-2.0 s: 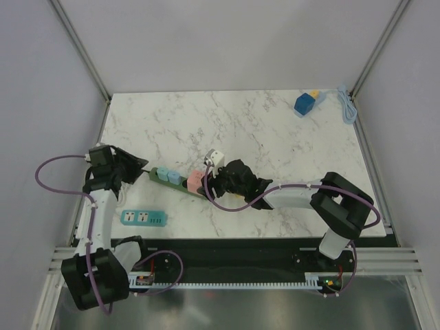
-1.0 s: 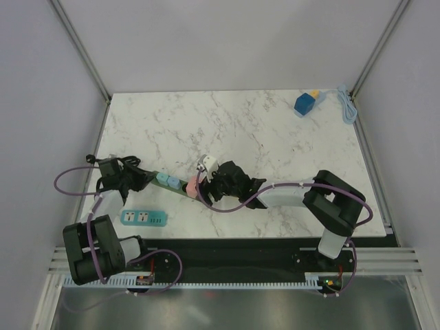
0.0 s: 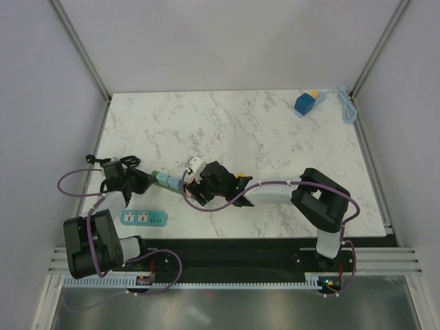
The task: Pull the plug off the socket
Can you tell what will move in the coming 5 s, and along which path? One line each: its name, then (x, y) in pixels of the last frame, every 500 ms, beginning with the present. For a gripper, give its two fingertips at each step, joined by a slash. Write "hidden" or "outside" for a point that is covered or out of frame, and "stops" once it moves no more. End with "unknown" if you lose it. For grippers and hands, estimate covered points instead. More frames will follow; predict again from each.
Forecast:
small light blue plug: (174, 182) (173, 182) (172, 182) (174, 180) (171, 179) (170, 176) (171, 175) (174, 170) stops
small teal plug: (162, 178) (161, 178) (161, 177) (163, 174) (160, 173) (160, 170) (162, 169) (165, 165) stops
robot's left gripper: (155, 178)/(155, 178) (154, 177)/(154, 177) (155, 177)/(155, 177) (155, 174)/(155, 174) (154, 171)/(154, 171) (154, 171)/(154, 171) (153, 184)/(156, 181) (156, 189)/(163, 176) (174, 192)/(182, 181) (178, 190)/(182, 183) (179, 186)/(181, 183)
robot's right gripper: (192, 196)/(201, 183) (191, 197)/(201, 185) (190, 197)/(201, 184) (190, 195)/(201, 184) (185, 194)/(196, 182) (185, 195)/(196, 183) (186, 194)/(197, 185) (190, 186)/(201, 179) stops

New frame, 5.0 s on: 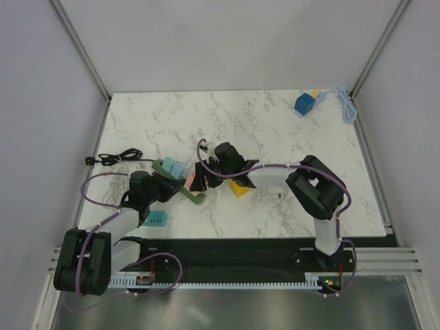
pink cube plug: (194, 182) (196, 182) (194, 179) (195, 181) (195, 184) (194, 182) (196, 183) (207, 175) (233, 165) (241, 161) (235, 153)
robot's right gripper: (192, 188)/(201, 184) (192, 185)/(203, 182) (192, 185)/(203, 178) (193, 187)/(204, 181) (192, 189)/(202, 186) (191, 188)/(203, 184) (194, 187)/(205, 184) (198, 183)/(210, 179) (229, 170)/(242, 167) (231, 164)/(249, 159) (219, 158)/(238, 152)

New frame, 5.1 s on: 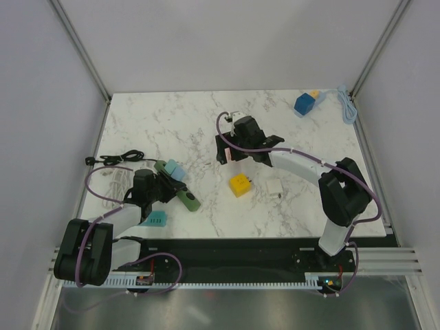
small light blue plug: (179, 174) (179, 174) (179, 174) (179, 174) (180, 173) (182, 173) (189, 168) (209, 160) (227, 166) (229, 168) (230, 168)
robot's right gripper: (217, 158)/(236, 152) (178, 170)/(193, 164) (177, 177)/(188, 173) (178, 175)/(182, 174) (180, 174)/(184, 173) (183, 173)/(188, 171) (188, 171)/(192, 171) (207, 156)/(212, 155) (225, 165)/(230, 165) (225, 166)/(240, 164) (204, 155)/(221, 152)

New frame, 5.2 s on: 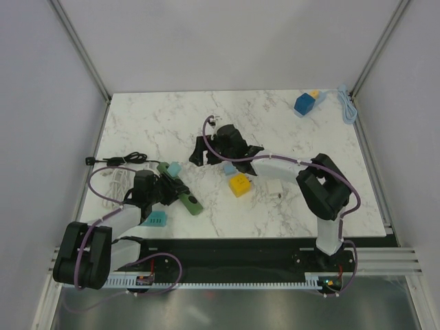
green power strip: (180, 189) (179, 189) (179, 190) (179, 190) (180, 190) (180, 191) (180, 192) (178, 192) (177, 194) (175, 198) (175, 199)
small teal plug: (175, 168) (174, 169) (173, 169) (173, 169) (178, 167) (188, 161) (207, 152) (212, 157) (213, 160) stops
robot's left gripper: (183, 193)/(187, 188) (182, 193)/(187, 188) (182, 194)/(187, 189) (182, 194)/(187, 189) (184, 194)/(188, 189) (183, 196)/(188, 191) (182, 196)/(187, 191) (181, 197)/(186, 192) (174, 196)/(183, 188) (163, 183)/(173, 175) (171, 179)/(180, 173)
robot's right gripper: (191, 159)/(206, 155) (173, 172)/(186, 169) (169, 174)/(179, 173) (170, 173)/(175, 173) (173, 172)/(178, 172) (187, 161)/(192, 162) (203, 157)/(208, 157) (207, 160)/(213, 159) (208, 162)/(219, 161) (208, 155)/(223, 152) (219, 160)/(237, 156)

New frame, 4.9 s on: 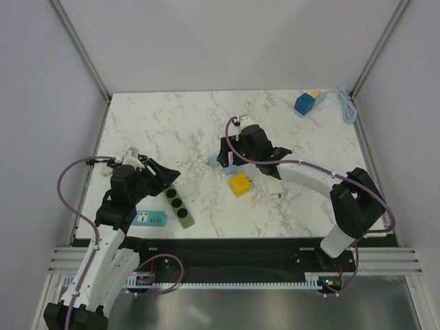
dark blue cube plug: (305, 104) (305, 104) (305, 104) (305, 104) (305, 104) (305, 112) (293, 137) (282, 153) stops
light blue power strip: (310, 105) (310, 105) (310, 105) (310, 105) (310, 105) (310, 112) (297, 135) (286, 149) stops
small yellow plug: (314, 94) (314, 94) hidden hidden hidden hidden hidden hidden hidden (285, 139) (285, 139)
robot's left gripper: (170, 179)/(179, 172) (209, 190)/(218, 187) (239, 163)/(251, 164) (252, 113)/(265, 117) (248, 128)/(260, 134) (249, 128)/(260, 134) (249, 132)/(261, 138) (246, 137)/(257, 144) (248, 135)/(262, 142) (261, 137)/(278, 145) (268, 133)/(285, 143)
robot's right gripper: (218, 159)/(236, 154) (243, 165)/(264, 164) (286, 147)/(305, 159) (299, 89)/(316, 102) (297, 98)/(313, 108) (300, 104)/(312, 111) (291, 133)/(305, 140) (272, 151)/(287, 159) (276, 129)/(296, 139) (297, 137)/(311, 150) (299, 135)/(310, 147)

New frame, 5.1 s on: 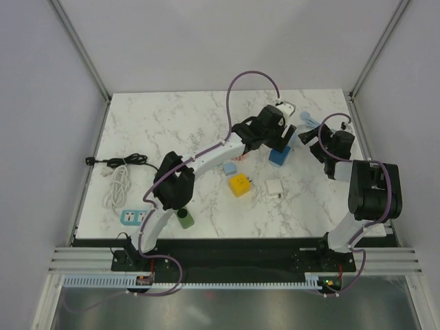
dark blue cube plug: (279, 153) (279, 153) (277, 151) (274, 146) (274, 150) (275, 152) (275, 152) (274, 154) (274, 155) (272, 152) (269, 148)
robot's left gripper: (270, 135)/(286, 145) (274, 149)/(286, 158) (272, 146)/(284, 154) (268, 143)/(281, 148) (268, 147)/(280, 152) (269, 149)/(281, 153) (270, 149)/(282, 152) (268, 152)/(281, 154) (268, 153)/(281, 155) (266, 154)/(279, 156) (259, 146)/(273, 149)
robot's right gripper: (300, 135)/(311, 148) (299, 134)/(308, 146) (295, 138)/(301, 147) (291, 139)/(295, 148) (288, 130)/(291, 139) (287, 132)/(290, 139) (288, 134)/(289, 139) (288, 136)/(290, 140) (289, 138)/(291, 142) stops

